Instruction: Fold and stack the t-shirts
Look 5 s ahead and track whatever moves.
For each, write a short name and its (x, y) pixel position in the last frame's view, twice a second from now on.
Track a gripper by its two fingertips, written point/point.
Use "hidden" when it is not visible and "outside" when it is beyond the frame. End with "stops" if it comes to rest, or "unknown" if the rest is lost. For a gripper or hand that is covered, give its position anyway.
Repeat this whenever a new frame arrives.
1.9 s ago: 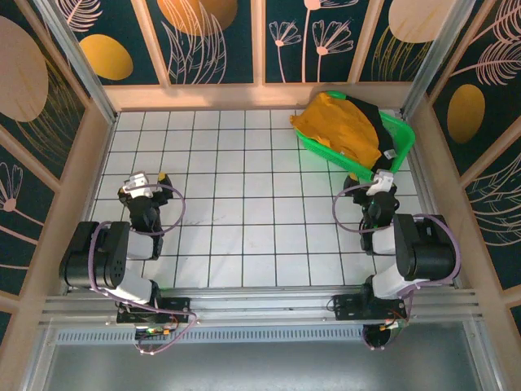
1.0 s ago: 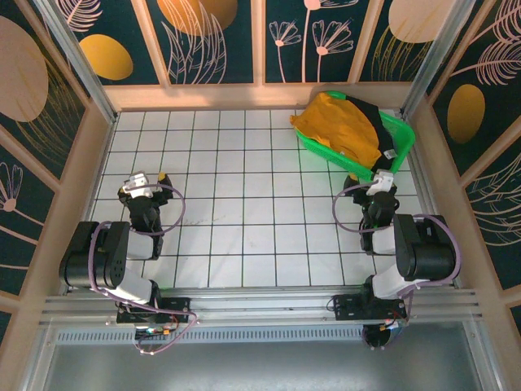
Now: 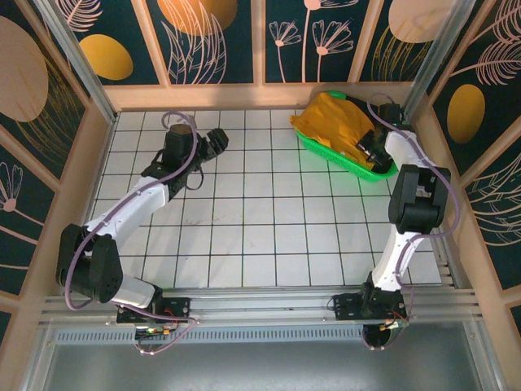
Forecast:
orange t-shirt: (336, 127) (334, 125) (326, 109) (228, 159) (206, 183) (202, 188) stops
green plastic basket: (355, 136) (355, 136) (355, 136) (355, 136) (355, 136) (355, 136) (355, 136) (356, 136) (361, 132) (365, 130) (365, 130)
black t-shirt: (358, 134) (358, 134) (358, 134) (358, 134) (358, 134) (358, 134) (358, 134) (359, 134) (364, 131) (368, 129) (368, 129)
robot's left gripper: (202, 145)/(221, 135) (213, 149)/(228, 142) (216, 119)/(230, 109) (125, 119)/(147, 99) (161, 165)/(183, 153) (175, 197)/(193, 183) (186, 198)/(190, 195) (193, 179)/(193, 179) (199, 167)/(199, 167) (177, 162)/(177, 162) (173, 166)/(173, 166)
robot's right gripper: (362, 149)/(372, 157) (368, 119)/(368, 119) (328, 63)/(328, 63) (178, 108)/(188, 106) (235, 159)/(249, 161) (264, 189)/(280, 191) (269, 194)/(283, 197) (283, 154)/(284, 154) (312, 144)/(312, 144) (263, 189)/(279, 187) (270, 196)/(289, 193)

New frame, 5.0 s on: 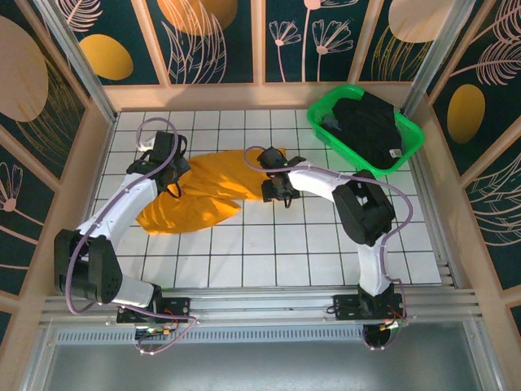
orange t-shirt: (202, 187) (202, 187) (199, 166) (196, 146) (207, 152) (210, 182) stops
robot's left gripper: (173, 166)/(173, 166) (172, 167)/(172, 167) (150, 105)/(150, 105) (98, 104)/(98, 104) (57, 75)/(57, 75) (143, 79)/(150, 72) (151, 135)/(163, 124) (142, 191)/(154, 179) (136, 201)/(148, 189) (157, 198)/(166, 188) (226, 185)/(234, 179)
robot's right gripper: (271, 196)/(289, 193) (272, 186)/(273, 186) (292, 97)/(292, 97) (317, 84)/(317, 84) (334, 94)/(334, 94) (294, 125)/(304, 130) (298, 176)/(312, 181) (302, 215)/(315, 217) (302, 213)/(314, 215) (294, 185)/(305, 186) (275, 160)/(287, 159)

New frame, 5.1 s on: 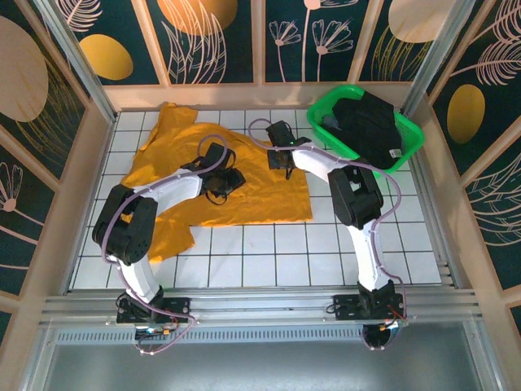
orange t-shirt: (208, 181) (208, 181) (209, 181) (210, 181) (212, 181) (211, 182) (210, 182) (210, 182) (217, 181) stops
robot's left gripper: (232, 188)/(240, 182) (244, 198)/(252, 193) (238, 213)/(243, 209) (237, 214)/(243, 210) (235, 217)/(241, 214) (230, 209)/(242, 202) (177, 207)/(188, 197) (166, 218)/(178, 208) (165, 227)/(176, 216) (159, 267)/(169, 255) (160, 268)/(161, 266)
robot's right gripper: (275, 161)/(287, 159) (274, 162)/(287, 159) (289, 152)/(289, 152) (289, 132)/(289, 132) (298, 124)/(298, 124) (292, 125)/(304, 127) (294, 189)/(303, 190) (299, 236)/(308, 237) (317, 222)/(317, 222) (325, 216)/(325, 216) (322, 215)/(323, 215)

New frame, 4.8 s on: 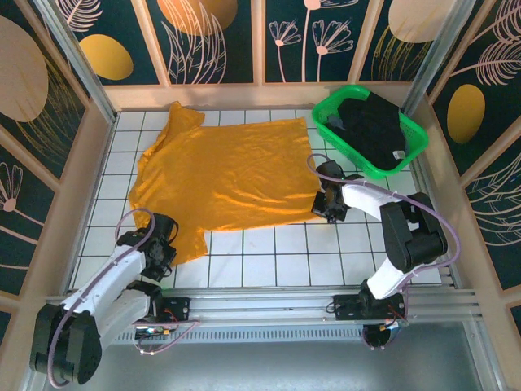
orange t-shirt: (220, 179) (218, 181) (220, 175) (223, 170) (223, 166) (222, 164) (222, 164) (222, 164) (222, 164) (224, 170) (230, 197)
robot's left gripper: (159, 272)/(166, 260) (161, 255)/(161, 255) (158, 230)/(158, 230) (161, 179)/(161, 179) (155, 163)/(155, 163) (154, 157)/(154, 157) (151, 158)/(151, 158) (146, 160)/(159, 150) (147, 188)/(149, 186) (143, 201)/(145, 198) (142, 238)/(144, 233)
robot's right gripper: (323, 214)/(323, 214) (322, 217)/(322, 217) (319, 219)/(319, 219) (311, 191)/(311, 191) (309, 170)/(309, 170) (309, 165)/(309, 165) (310, 166)/(310, 166) (309, 158)/(319, 167) (301, 177)/(305, 180) (304, 187)/(309, 188) (316, 227)/(321, 229)

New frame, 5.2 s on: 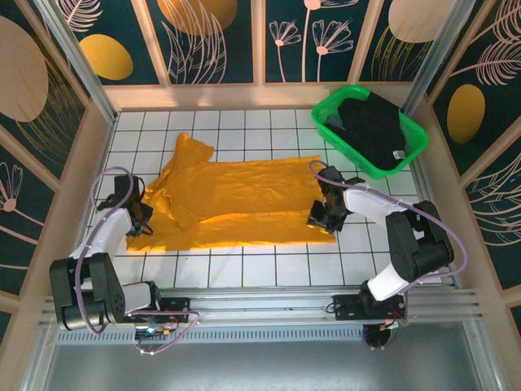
orange t-shirt: (231, 203) (231, 203) (231, 203) (231, 203) (232, 203) (232, 203) (232, 203) (230, 203) (230, 209) stops
robot's left gripper: (136, 228)/(141, 219) (165, 224)/(174, 210) (177, 228)/(184, 218) (184, 212)/(184, 212) (200, 195)/(200, 195) (197, 191)/(208, 183) (165, 224)/(169, 220) (141, 238)/(143, 233) (133, 249)/(134, 242) (143, 140)/(149, 132) (167, 143)/(177, 138)
robot's right gripper: (312, 226)/(320, 229) (268, 197)/(280, 202) (261, 196)/(272, 201) (261, 197)/(272, 202) (262, 197)/(272, 202) (265, 197)/(274, 202) (288, 211)/(297, 215) (306, 223)/(316, 228) (304, 236)/(315, 240) (290, 182)/(302, 186) (287, 169)/(299, 174)

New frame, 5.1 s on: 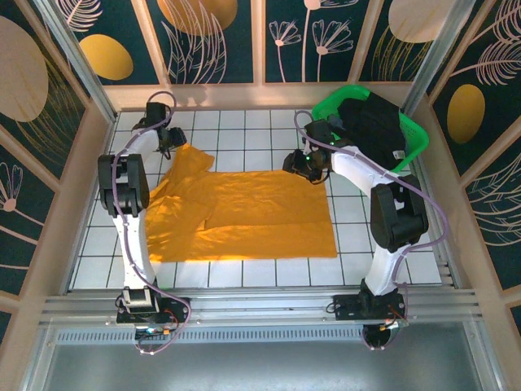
orange t-shirt: (230, 213) (230, 213) (230, 212) (230, 213) (230, 213) (231, 214) (231, 217) (230, 227) stops
robot's left gripper: (169, 145)/(180, 140) (179, 145)/(180, 144) (180, 129)/(180, 129) (184, 146)/(184, 146) (182, 146)/(182, 146) (173, 155)/(173, 155) (145, 174)/(145, 174) (137, 227)/(137, 227) (134, 232)/(134, 232) (133, 242)/(137, 232) (146, 202)/(150, 195)
robot's right gripper: (287, 169)/(298, 174) (288, 173)/(299, 178) (315, 166)/(323, 170) (319, 168)/(327, 171) (320, 168)/(320, 168) (319, 167)/(319, 167) (322, 176)/(322, 176) (327, 210)/(327, 210) (331, 209)/(331, 209) (329, 209)/(338, 212) (315, 207)/(320, 209)

